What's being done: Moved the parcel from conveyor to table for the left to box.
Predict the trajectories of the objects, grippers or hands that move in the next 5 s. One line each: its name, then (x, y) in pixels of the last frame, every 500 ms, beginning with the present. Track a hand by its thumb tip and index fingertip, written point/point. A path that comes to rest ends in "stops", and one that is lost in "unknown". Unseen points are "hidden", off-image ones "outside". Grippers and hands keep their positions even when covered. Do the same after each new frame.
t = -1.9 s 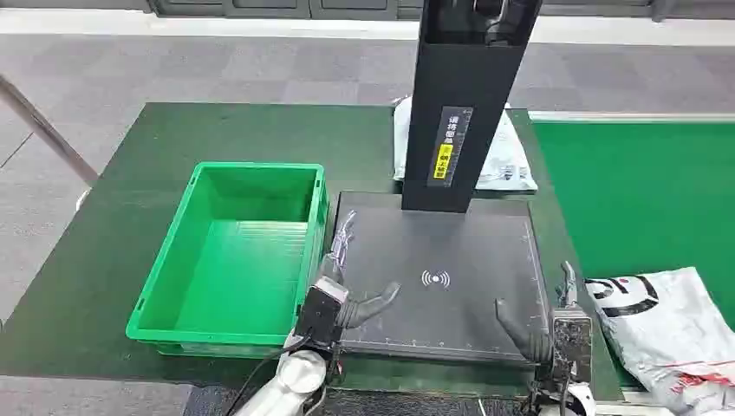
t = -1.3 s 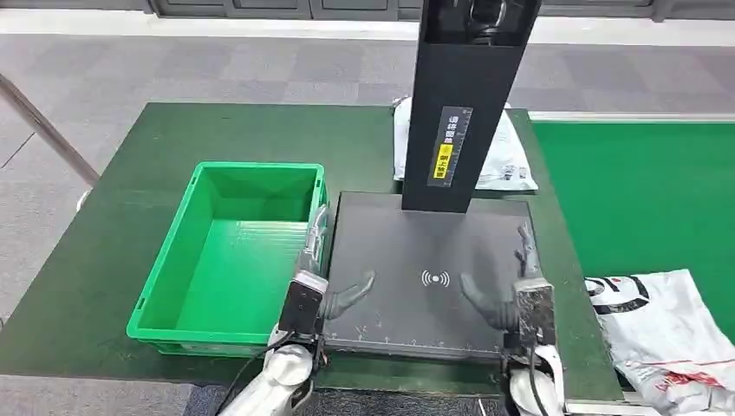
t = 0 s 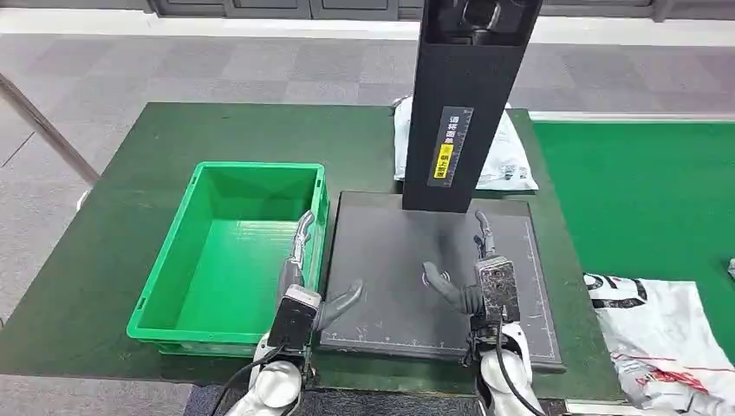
white printed parcel bag: (661, 345) (661, 345) (660, 344) (659, 343) (650, 342) (640, 340) (630, 316) (539, 279) (463, 262) (437, 268) (423, 272)
white printed parcel bag: (733, 271) (733, 282) (733, 287) (733, 293) (733, 298) (733, 303) (731, 307) (728, 309) (724, 310) (719, 311) (714, 312)
left robot hand: (359, 280)/(311, 213) (369, 283)/(323, 214) (378, 279)/(333, 210) (387, 274)/(344, 205) (389, 274)/(346, 204) (388, 274)/(345, 203) (380, 272)/(335, 201) (379, 262)/(331, 191) (385, 257)/(337, 186) (395, 262)/(350, 188) (402, 266)/(361, 193)
right robot hand: (426, 264)/(478, 211) (469, 268)/(532, 223) (542, 299)/(593, 257) (615, 329)/(654, 292) (625, 330)/(654, 297) (623, 324)/(643, 295) (627, 298)/(648, 280) (554, 262)/(578, 245) (481, 249)/(505, 227) (440, 261)/(462, 235) (431, 259)/(452, 232)

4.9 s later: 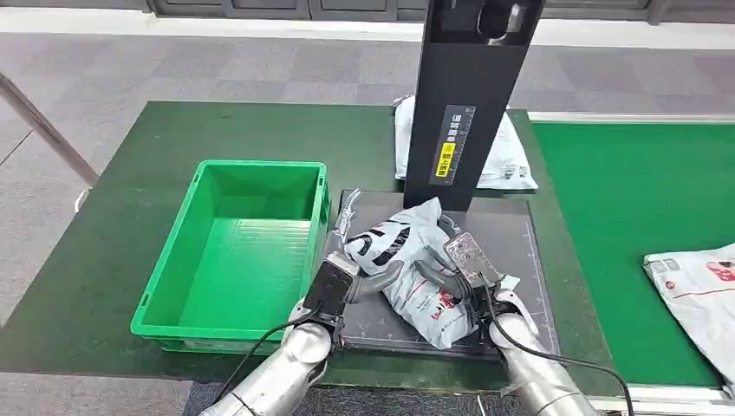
white printed parcel bag: (421, 271) (428, 273) (435, 277) (439, 276) (427, 249) (374, 212) (286, 204) (234, 226) (239, 230) (238, 240) (238, 240)
white printed parcel bag: (715, 311) (711, 312) (706, 314) (701, 316) (695, 317) (690, 318) (686, 319) (682, 321) (674, 321) (669, 322) (664, 323)
green plastic crate: (234, 256) (234, 253) (236, 250) (238, 249) (237, 248) (237, 246) stops
left robot hand: (401, 263)/(357, 190) (405, 278)/(375, 206) (402, 286)/(391, 237) (398, 282)/(392, 251) (380, 252)/(365, 226) (321, 214)/(299, 191) (248, 205)/(219, 175) (226, 225)/(198, 178) (242, 230)/(229, 179) (282, 226)/(231, 160) (322, 233)/(277, 166)
right robot hand: (416, 264)/(439, 238) (490, 239)/(504, 210) (571, 237)/(562, 202) (602, 243)/(579, 205) (597, 252)/(575, 216) (593, 260)/(574, 226) (569, 261)/(572, 229) (525, 268)/(564, 236) (517, 287)/(563, 251) (517, 287)/(564, 252) (519, 282)/(570, 247)

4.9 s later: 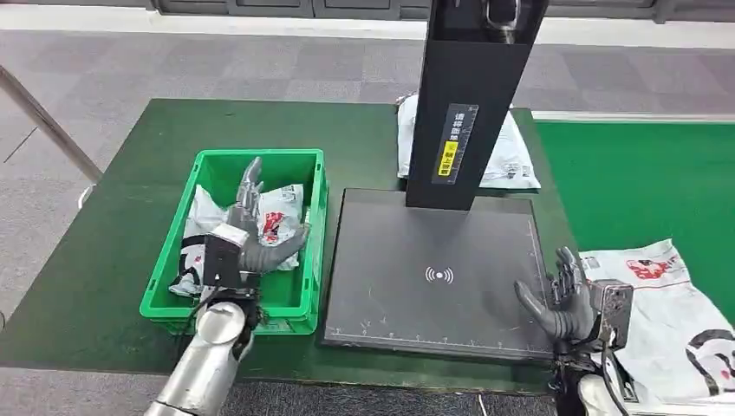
white printed parcel bag: (665, 323) (662, 325) (659, 325) (656, 324) (652, 322) (632, 314) (625, 293) (618, 273) (525, 237) (471, 241) (438, 249)
white printed parcel bag: hidden hidden hidden hidden hidden hidden hidden (733, 277) (733, 282) (733, 293) (733, 300)
left robot hand: (307, 225)/(258, 159) (385, 262)/(350, 196) (423, 285)/(396, 217) (435, 298)/(411, 228) (431, 293)/(405, 225) (425, 294)/(401, 224) (419, 289)/(392, 219) (413, 285)/(383, 215) (407, 270)/(374, 200) (409, 268)/(376, 198) (413, 264)/(379, 195)
right robot hand: (517, 283)/(567, 247) (527, 277)/(580, 245) (572, 298)/(631, 272) (639, 338)/(706, 318) (647, 354)/(689, 325) (626, 333)/(649, 308) (611, 311)/(636, 286) (596, 289)/(623, 263) (502, 267)/(528, 243) (448, 276)/(473, 250) (424, 288)/(447, 255)

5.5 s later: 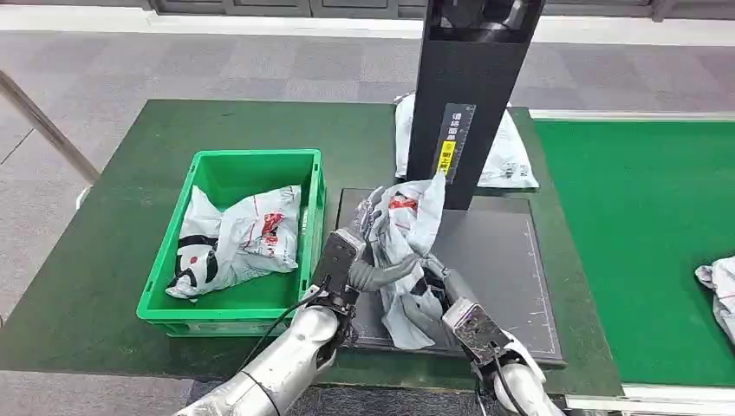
white printed parcel bag: (238, 240) (238, 240) (238, 240) (238, 240) (238, 240) (238, 240) (238, 240) (238, 240) (237, 245) (235, 254) (235, 255)
white printed parcel bag: (408, 255) (420, 263) (424, 272) (432, 278) (441, 282) (437, 273) (376, 191) (268, 133) (224, 167) (227, 188) (226, 188)
white printed parcel bag: (733, 306) (733, 309) (731, 311) (727, 313) (722, 315) (717, 317) (711, 317) (703, 316) (694, 315) (688, 315) (682, 315)
left robot hand: (417, 259)/(382, 190) (415, 256)/(380, 190) (411, 264)/(394, 210) (412, 291)/(422, 251) (424, 297)/(432, 263) (414, 293)/(409, 268) (363, 221)/(341, 199) (268, 167)/(245, 137) (236, 194)/(213, 156) (247, 211)/(221, 162) (255, 195)/(208, 142)
right robot hand: (404, 299)/(424, 257) (424, 286)/(460, 214) (445, 274)/(488, 205) (483, 256)/(544, 194) (503, 250)/(571, 189) (511, 250)/(579, 194) (502, 257)/(562, 203) (500, 264)/(557, 212) (499, 267)/(554, 214) (498, 268)/(553, 215) (501, 272)/(556, 220)

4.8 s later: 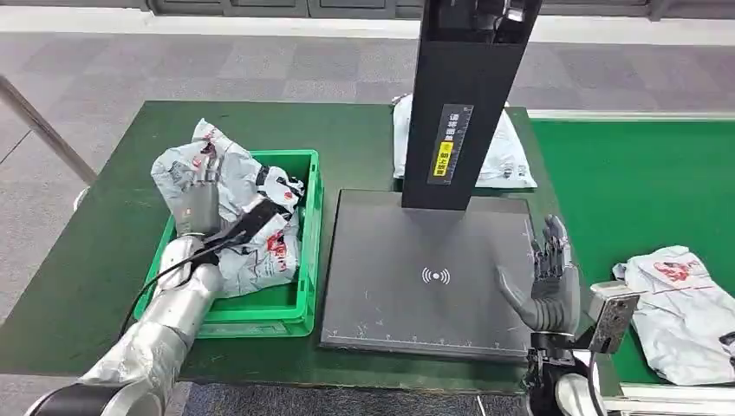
white printed parcel bag: (685, 315) (679, 315) (673, 315) (668, 315) (664, 317) (668, 321) (668, 323) (663, 322) (627, 296) (551, 238) (504, 255)
left robot hand: (248, 209)/(218, 155) (265, 174)/(192, 122) (273, 183)/(194, 121) (400, 276)/(378, 202) (420, 300)/(402, 229) (416, 287)/(397, 216) (416, 285)/(397, 214) (410, 283)/(389, 213) (397, 276)/(374, 206) (355, 246)/(316, 178) (353, 240)/(311, 169)
right robot hand: (498, 269)/(552, 216) (504, 277)/(560, 226) (502, 277)/(562, 226) (557, 280)/(624, 249) (626, 338)/(696, 318) (647, 350)/(687, 322) (649, 352)/(681, 322) (642, 348)/(667, 317) (612, 321)/(632, 290) (544, 287)/(570, 259) (507, 296)/(527, 262)

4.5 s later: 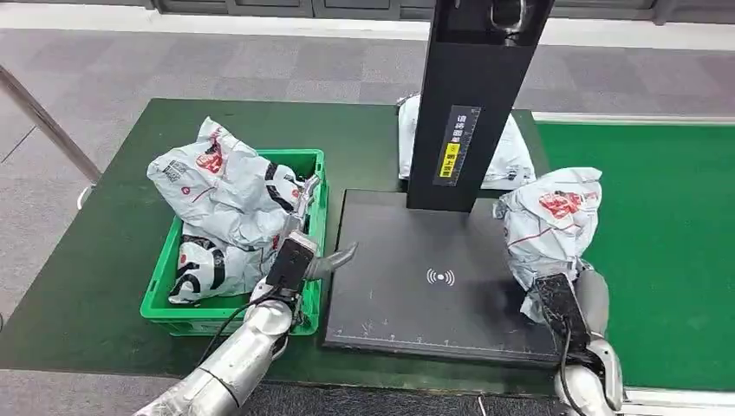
white printed parcel bag: (551, 238) (504, 255) (456, 272) (444, 284) (454, 292) (462, 299) (463, 300) (464, 300) (467, 298) (476, 280) (486, 263)
left robot hand: (355, 246)/(316, 178) (353, 240)/(311, 169) (351, 234)/(306, 160) (367, 247)/(335, 182) (394, 272)/(386, 224) (416, 292)/(427, 259) (417, 292)/(429, 259) (417, 292)/(430, 259) (412, 283)/(424, 251) (380, 237)/(389, 214) (348, 191)/(355, 177)
right robot hand: (544, 287)/(570, 259) (507, 296)/(527, 262) (469, 305)/(484, 266) (474, 291)/(501, 253) (507, 263)/(560, 227) (534, 240)/(607, 207) (535, 240)/(608, 207) (536, 239)/(609, 208) (537, 240)/(610, 209) (543, 245)/(610, 216) (548, 249)/(611, 222)

